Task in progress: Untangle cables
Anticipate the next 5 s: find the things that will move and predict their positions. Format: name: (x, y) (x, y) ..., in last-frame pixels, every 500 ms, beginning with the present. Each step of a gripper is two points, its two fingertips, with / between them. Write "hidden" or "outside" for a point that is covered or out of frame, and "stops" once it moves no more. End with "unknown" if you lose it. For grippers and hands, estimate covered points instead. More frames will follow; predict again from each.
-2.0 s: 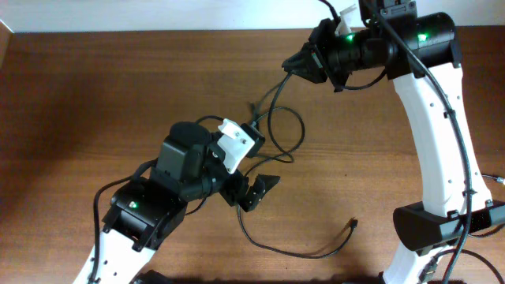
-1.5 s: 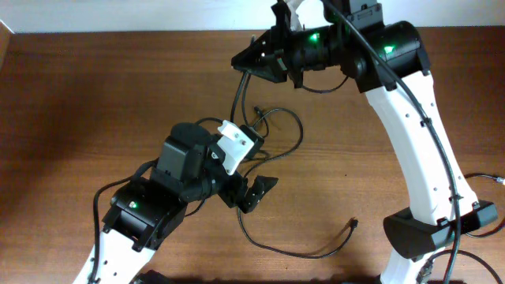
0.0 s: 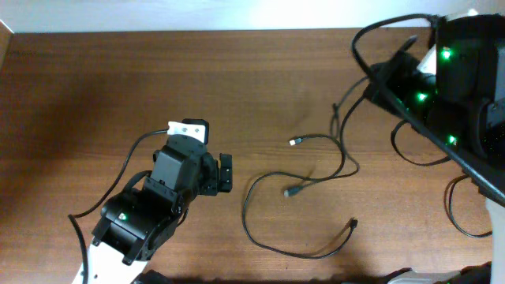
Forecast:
black cable with blue plug: (341, 136) (415, 126) (476, 121) (477, 134) (471, 114) (470, 110) stops
robot's right gripper: (369, 73)/(369, 73) outside outside outside outside (412, 64)/(450, 83) (299, 91)/(342, 102) (267, 135)/(305, 145) (258, 165)/(285, 178) (257, 175)/(280, 185) (270, 178)/(270, 178)

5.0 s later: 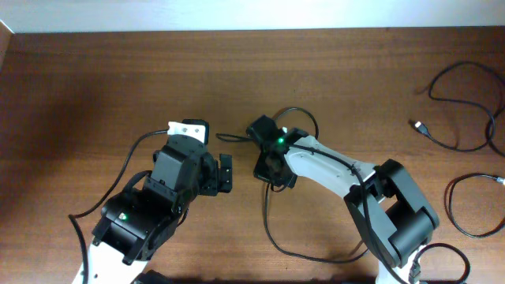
black cable with silver plug: (303, 192) (300, 95) (360, 77) (396, 67) (389, 69) (382, 74) stops
robot's right gripper: (270, 178)/(270, 178) (273, 46)/(273, 46) outside outside (378, 3)/(378, 3) (353, 19)/(389, 30) (354, 97)/(392, 101) (350, 138)/(389, 141) (351, 165)/(390, 177) stops

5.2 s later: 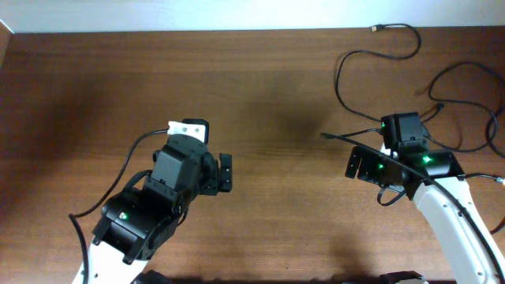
robot's left gripper: (183, 154)/(228, 157) (183, 155)/(228, 158) (181, 159)/(226, 163) (177, 176)/(218, 180) (176, 165)/(214, 176) (155, 168)/(197, 178) stops
robot's right gripper: (351, 165)/(389, 178) (351, 165)/(389, 178) (351, 165)/(389, 178) (351, 165)/(389, 178) (351, 165)/(389, 178) (351, 165)/(389, 178) (351, 165)/(389, 178) (355, 165)/(394, 177) (393, 120)/(433, 137) (380, 157)/(418, 164) (366, 169)/(407, 171)

